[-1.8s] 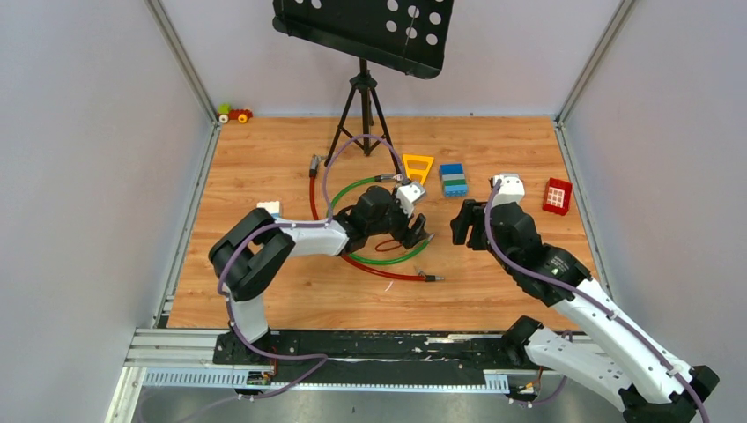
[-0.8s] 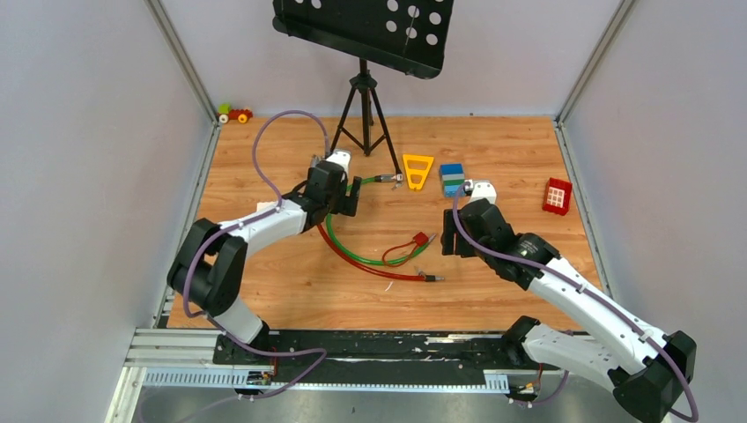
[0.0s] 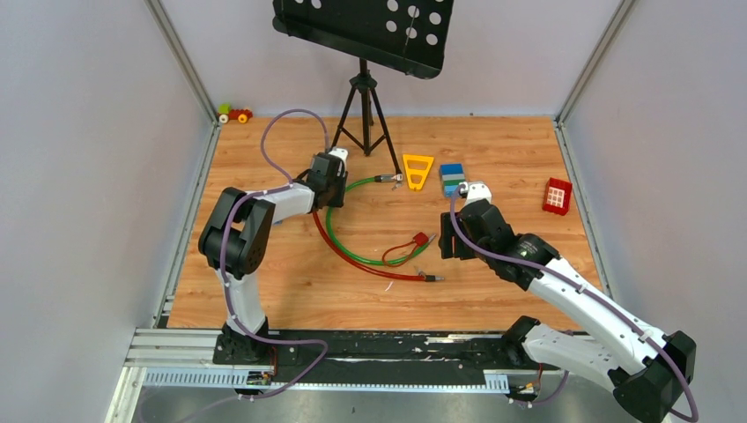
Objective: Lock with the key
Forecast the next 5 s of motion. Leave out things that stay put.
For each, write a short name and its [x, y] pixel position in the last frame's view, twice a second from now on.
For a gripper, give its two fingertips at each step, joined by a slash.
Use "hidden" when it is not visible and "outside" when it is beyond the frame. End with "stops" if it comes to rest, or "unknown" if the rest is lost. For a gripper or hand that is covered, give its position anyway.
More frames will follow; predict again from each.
green cable lock: [378, 222] [383, 229] [378, 253] [373, 268] [372, 269] [372, 269] [372, 269] [372, 269] [383, 249] [395, 229] [395, 241]
small silver keys: [398, 182] [400, 185] [397, 212] [373, 212] [372, 213] [373, 214] [373, 215] [373, 215] hidden hidden hidden
robot's left gripper: [333, 198]/[340, 199] [342, 212]/[342, 212] [336, 233]/[336, 233] [316, 243]/[335, 249] [337, 217]/[354, 225] [328, 223]/[346, 232] [262, 191]/[294, 189] [230, 198]/[266, 192] [223, 200]/[261, 195] [290, 200]/[316, 219] [332, 221]/[339, 251]
robot's right gripper: [441, 244]/[463, 241] [439, 240]/[461, 237] [414, 236]/[435, 234] [397, 238]/[417, 234] [410, 242]/[430, 237] [406, 259]/[423, 249] [335, 295]/[347, 281] [323, 297]/[334, 289] [336, 291]/[338, 289] [367, 242]/[369, 241] [389, 256]/[390, 254]

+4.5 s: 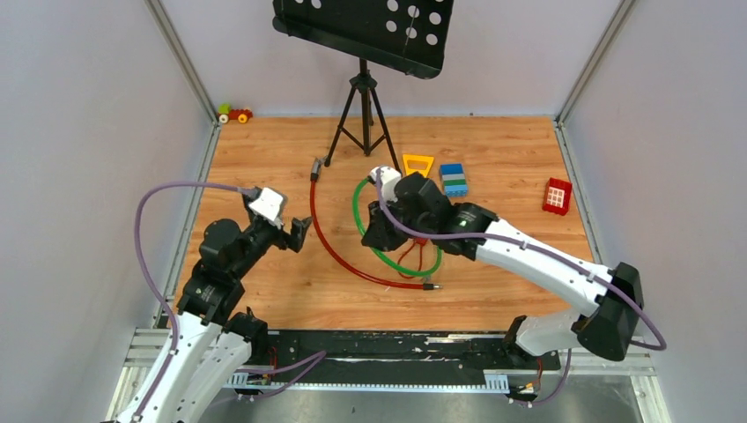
green cable lock: [394, 228] [395, 240] [396, 253] [394, 255] [392, 244] [397, 239] [397, 234] [395, 224] [405, 216] stops
small silver keys: hidden hidden hidden [353, 225] [347, 228] [345, 233] [337, 244] [327, 238] [341, 221] [351, 216] [348, 216]
robot's left gripper: [283, 199]/[311, 216] [330, 219]/[338, 249] [348, 222]/[352, 249] [355, 226]/[356, 232] [349, 219]/[349, 219] [348, 212]/[348, 212] [348, 213]/[349, 217] [334, 175]/[350, 197] [337, 161]/[354, 183] [348, 175]/[360, 195] [352, 177]/[362, 193]
robot's right gripper: [364, 243]/[366, 241] [388, 255]/[390, 253] [386, 266]/[387, 264] [393, 273]/[393, 271] [395, 257]/[398, 243] [401, 225]/[413, 196] [398, 208]/[399, 203] [404, 194]/[406, 189] [416, 188]/[419, 184] stops

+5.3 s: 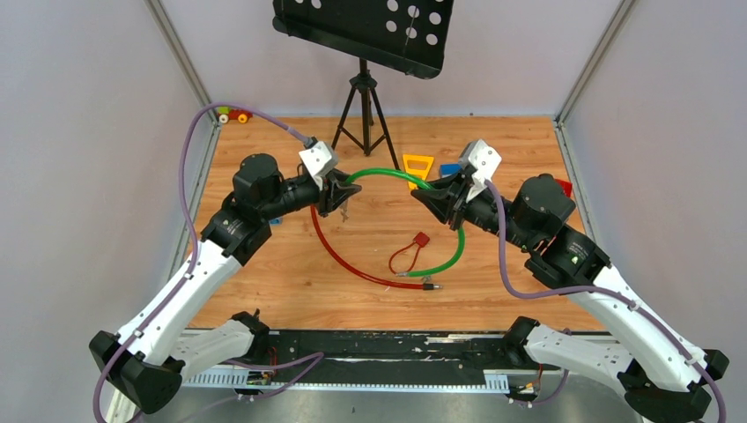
green cable lock: [407, 216] [410, 228] [402, 245] [403, 241] [397, 210] [368, 151] [347, 149] [351, 151] [384, 166] [382, 170] [353, 143]
small silver keys: [344, 215] [352, 223] [358, 232] hidden [349, 220] [330, 205] [316, 208] [316, 212] [336, 212] [339, 217] [324, 206]
robot's left gripper: [356, 180]/[360, 186] [367, 205]/[367, 205] [367, 232]/[367, 232] [363, 236]/[363, 236] [351, 188]/[351, 188] [334, 165]/[334, 165] [310, 158]/[310, 158] [305, 160]/[305, 160] [334, 170]/[334, 170] [343, 177]/[343, 177] [312, 158]/[312, 158]
robot's right gripper: [413, 191]/[415, 187] [405, 210]/[406, 204] [401, 244]/[401, 238] [407, 242]/[407, 236] [414, 233]/[431, 192] [425, 208]/[451, 179] [392, 212]/[409, 186] [339, 238]/[346, 211] [332, 241]/[335, 210] [342, 236]/[348, 204] [334, 199]/[354, 176]

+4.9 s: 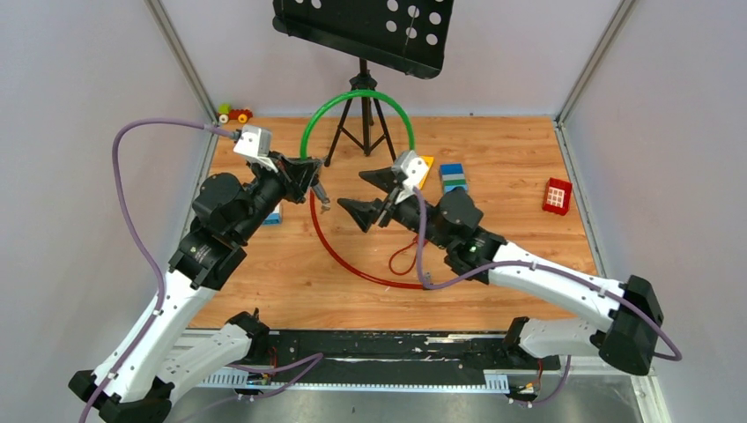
green cable lock: [358, 145] [339, 136] [372, 153] [399, 200] [401, 206] [400, 206] [396, 184] [363, 124] [370, 127] [371, 139] [385, 181]
small silver keys: [326, 207] [320, 205] [339, 211] [349, 238] [352, 239] [348, 237] [341, 202] hidden hidden [337, 197] [335, 210]
robot's left gripper: [316, 159]/[316, 159] [305, 154]/[305, 154] [331, 167]/[331, 167] [352, 210]/[352, 210] [354, 216]/[354, 216] [354, 219]/[354, 219] [345, 175]/[345, 175] [328, 142]/[328, 142] [324, 139]/[324, 139] [326, 148]/[326, 148] [332, 170]/[332, 170]
robot's right gripper: [338, 200]/[357, 175] [322, 187]/[343, 167] [329, 215]/[339, 185] [349, 254]/[345, 219] [346, 247]/[345, 221] [343, 240]/[342, 230] [340, 201]/[343, 194] [327, 169]/[335, 164] [332, 166]/[341, 164] [328, 185]/[369, 167] [352, 227]/[382, 193]

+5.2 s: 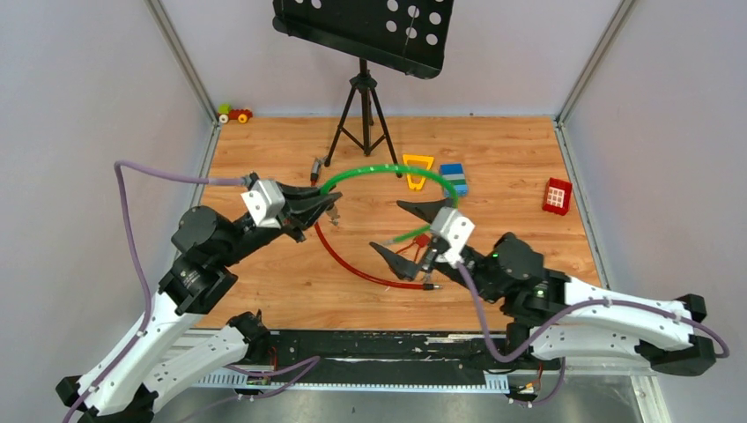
green cable lock: [392, 201] [411, 239] [401, 252] [399, 253] [394, 253] [389, 253] [383, 240] [377, 221] [375, 207] [383, 210] [391, 212]
small silver keys: [334, 217] [354, 248] [358, 256] [356, 264] hidden hidden hidden hidden hidden hidden hidden
robot's left gripper: [340, 189]/[340, 189] [366, 235]/[366, 235] [363, 251]/[363, 251] [359, 257]/[359, 257] [359, 259]/[359, 259] [359, 252]/[359, 252] [359, 242]/[359, 242] [357, 204]/[357, 204] [350, 181]/[350, 181] [355, 197]/[355, 197] [353, 197]/[353, 197]
robot's right gripper: [371, 242]/[395, 204] [407, 277]/[417, 231] [370, 267]/[383, 227] [351, 272]/[359, 234] [341, 259]/[350, 229] [342, 255]/[348, 230] [342, 245]/[345, 237] [342, 217]/[347, 209] [342, 199]/[349, 193] [360, 225]/[386, 192] [396, 283]/[405, 240]

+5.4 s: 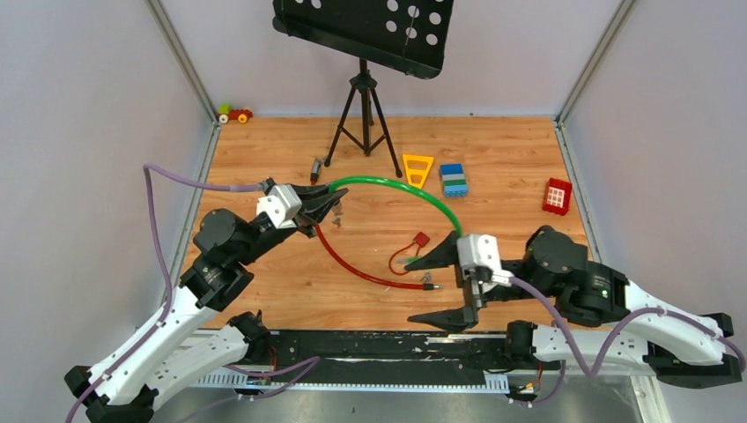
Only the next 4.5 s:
green cable lock: [397, 214] [399, 214] [375, 199] [376, 200] [381, 201] [383, 201] [389, 194] [387, 183] [378, 180] [378, 181]
small silver keys: [337, 219] [334, 216] [320, 213] [318, 212] [321, 212] [325, 213] [332, 212] [348, 220] [352, 223] [355, 225]
robot's left gripper: [344, 185]/[344, 185] [340, 182]/[340, 182] [328, 175]/[328, 175] [325, 173]/[325, 173] [326, 173]/[326, 173] [329, 173]/[329, 173] [330, 173]/[330, 173] [341, 191]/[341, 191] stops
robot's right gripper: [405, 317]/[402, 271] [411, 269]/[427, 233] [422, 242]/[449, 215] [418, 244]/[444, 233] [408, 246]/[427, 234] [399, 237]/[416, 227] [408, 224]/[411, 222] [418, 173]/[421, 170] [386, 178]/[389, 174] [384, 179]/[387, 176]

